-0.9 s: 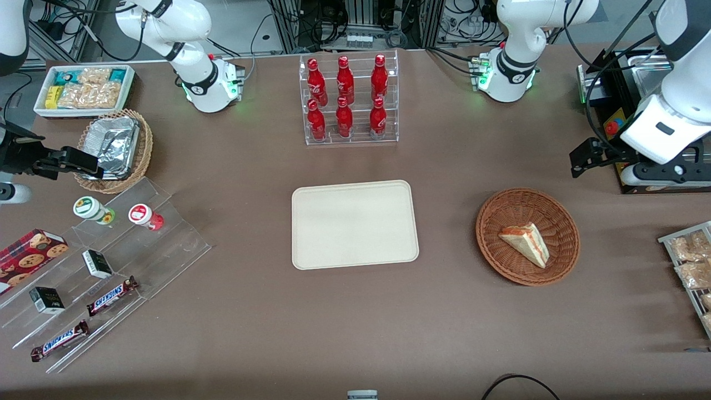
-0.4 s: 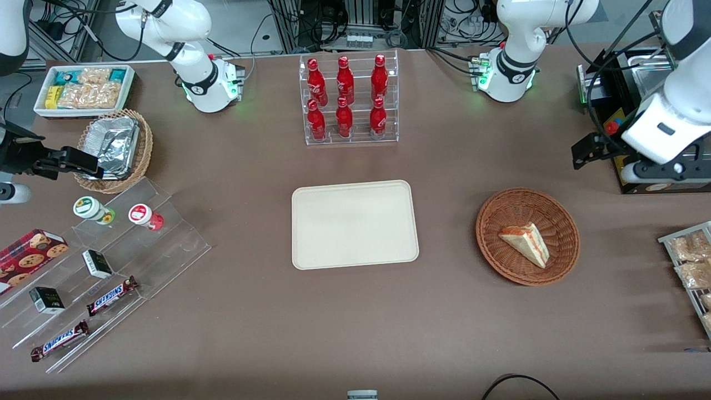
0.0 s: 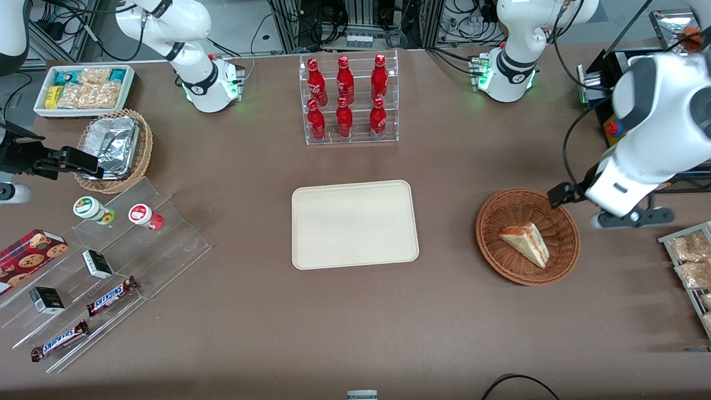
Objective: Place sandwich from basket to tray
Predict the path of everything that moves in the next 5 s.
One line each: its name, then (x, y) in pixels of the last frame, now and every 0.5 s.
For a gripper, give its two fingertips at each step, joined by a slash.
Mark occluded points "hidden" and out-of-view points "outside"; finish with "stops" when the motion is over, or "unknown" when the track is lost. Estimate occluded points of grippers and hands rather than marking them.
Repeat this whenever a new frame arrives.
triangular sandwich: (528, 242) (528, 242) (528, 242) (528, 242) (528, 243) (529, 244) (519, 236) (457, 233) (392, 226) (366, 227) (355, 227)
gripper: (554, 206)/(593, 202) (534, 235)/(563, 221) (522, 237)/(545, 220) (518, 237)/(540, 219) (519, 242)/(539, 224) (523, 241)/(531, 234) (517, 229)/(521, 226) (452, 215)/(458, 213) (386, 206)/(392, 205) (362, 213)/(367, 212) (352, 216)/(357, 216)

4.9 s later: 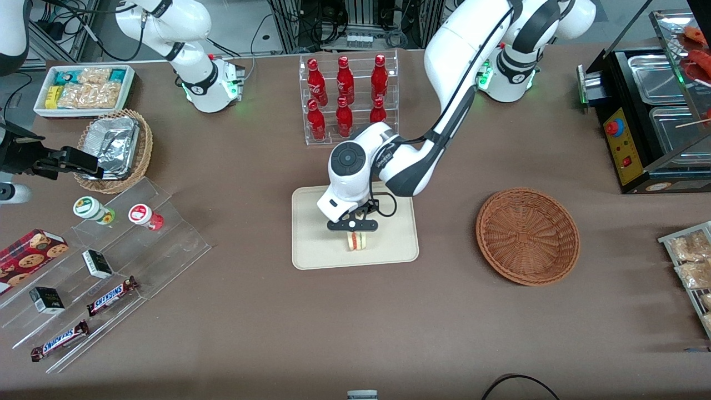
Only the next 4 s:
gripper: (353, 215)/(358, 215) (349, 214)/(354, 215) (341, 214)/(364, 215) (356, 220)/(391, 217) (427, 203)/(466, 193) (495, 182)/(537, 174) (563, 162)/(609, 158) (576, 160)/(621, 158) (587, 162)/(633, 162)

